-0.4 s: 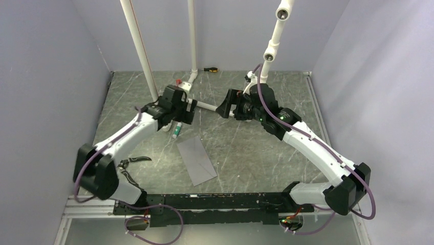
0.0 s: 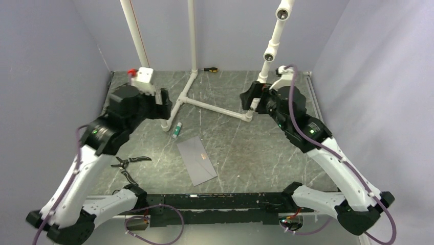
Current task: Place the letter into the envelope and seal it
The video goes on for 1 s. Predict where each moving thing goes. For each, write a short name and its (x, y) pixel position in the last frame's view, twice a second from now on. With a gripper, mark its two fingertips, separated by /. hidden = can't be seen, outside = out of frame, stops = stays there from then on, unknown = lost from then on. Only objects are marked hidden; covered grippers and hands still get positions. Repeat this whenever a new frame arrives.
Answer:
robot's left gripper: (148, 99)/(171, 103) (96, 113)/(125, 114) (93, 119)/(122, 120)
robot's right gripper: (242, 94)/(263, 95) (282, 95)/(305, 103) (293, 100)/(315, 111)

